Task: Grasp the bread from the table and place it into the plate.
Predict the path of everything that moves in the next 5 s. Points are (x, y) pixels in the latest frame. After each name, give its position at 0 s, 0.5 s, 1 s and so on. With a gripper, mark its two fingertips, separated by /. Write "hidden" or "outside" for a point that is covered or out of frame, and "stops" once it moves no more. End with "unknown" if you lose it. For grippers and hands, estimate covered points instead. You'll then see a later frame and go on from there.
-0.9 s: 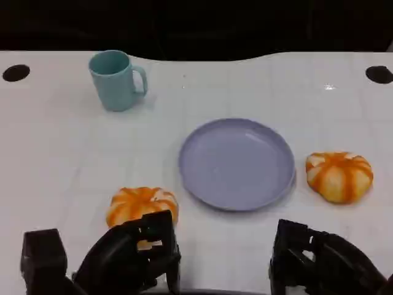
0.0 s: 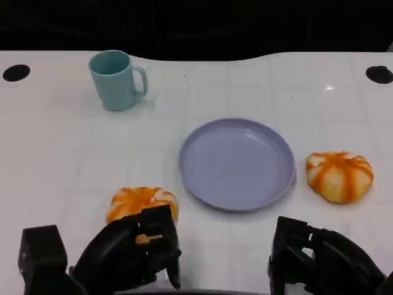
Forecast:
orange-striped bread roll: (142, 216) (142, 216) (142, 216) (142, 216) (142, 215) (142, 213) (137, 209) (139, 193) (149, 156) (190, 139) (222, 144)
left gripper: (180, 253)/(177, 289) (176, 246)/(199, 209) (160, 240)/(178, 178) (149, 243)/(168, 177) (140, 245)/(161, 184) (143, 244)/(159, 196) (146, 233)/(154, 196) (151, 215)/(154, 180) (162, 181)/(162, 141) (200, 165)/(203, 124) (229, 167)/(237, 129)

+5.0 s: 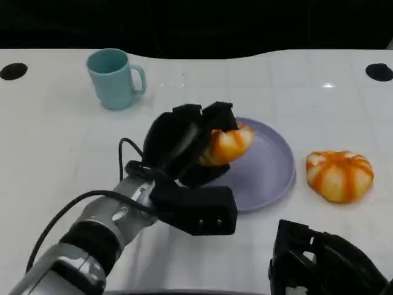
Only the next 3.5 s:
orange-striped bread roll: (222, 144) (227, 156) (230, 167) (224, 168) (220, 169) stops
left gripper: (229, 167)/(237, 129) (229, 176)/(243, 130) (232, 181)/(248, 125) (235, 181)/(246, 118) (219, 197)/(226, 161) (196, 226)/(193, 241) (183, 250)/(175, 284) (178, 261)/(171, 294)

